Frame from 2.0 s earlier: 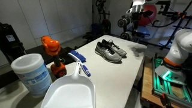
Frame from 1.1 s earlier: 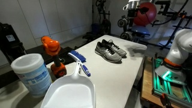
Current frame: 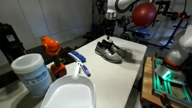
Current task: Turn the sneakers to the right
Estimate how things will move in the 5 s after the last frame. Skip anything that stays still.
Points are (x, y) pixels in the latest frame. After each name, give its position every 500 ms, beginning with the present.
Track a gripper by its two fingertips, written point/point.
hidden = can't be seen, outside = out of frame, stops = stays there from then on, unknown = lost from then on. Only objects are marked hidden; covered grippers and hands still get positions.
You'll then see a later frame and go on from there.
gray and black sneaker: (108, 54) (108, 54) (108, 54) (108, 54) (108, 53) (109, 51) (111, 48) (114, 43) stops
gray and black sneaker: (114, 49) (114, 49) (114, 49) (114, 49) (114, 48) (113, 46) (113, 43) (112, 37) (112, 37) (112, 37) (109, 40)
gripper: (111, 37)/(108, 39) (108, 41)/(105, 44) (107, 43)/(104, 46) (107, 44)/(104, 47) (106, 46)/(104, 48) (106, 47)/(105, 48) (106, 43)/(106, 44) (109, 38)/(110, 39) (109, 39)/(110, 39) (109, 39)/(110, 40) (108, 40)/(110, 41)

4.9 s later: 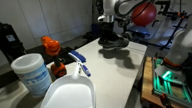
gray and black sneaker: (115, 43) (111, 45) (107, 47) (111, 50) (113, 50) (114, 50) (114, 50) (113, 52) stops
gray and black sneaker: (110, 39) (104, 42) (98, 43) (103, 47) (104, 47) (105, 47) (105, 47) (104, 49) stops
gripper: (108, 40)/(110, 41) (105, 42)/(107, 42) (101, 44)/(103, 45) (105, 47)/(107, 48) (107, 47)/(110, 48) (107, 47)/(110, 47) (107, 47)/(110, 47) (107, 46)/(110, 47) (103, 42)/(111, 44) (107, 34)/(115, 37) (114, 30)/(121, 32)

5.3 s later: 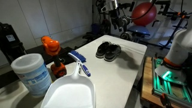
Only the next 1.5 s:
gripper: (116, 29)/(120, 31) (116, 29)/(117, 32) (113, 28)/(110, 32) (111, 28)/(108, 31)

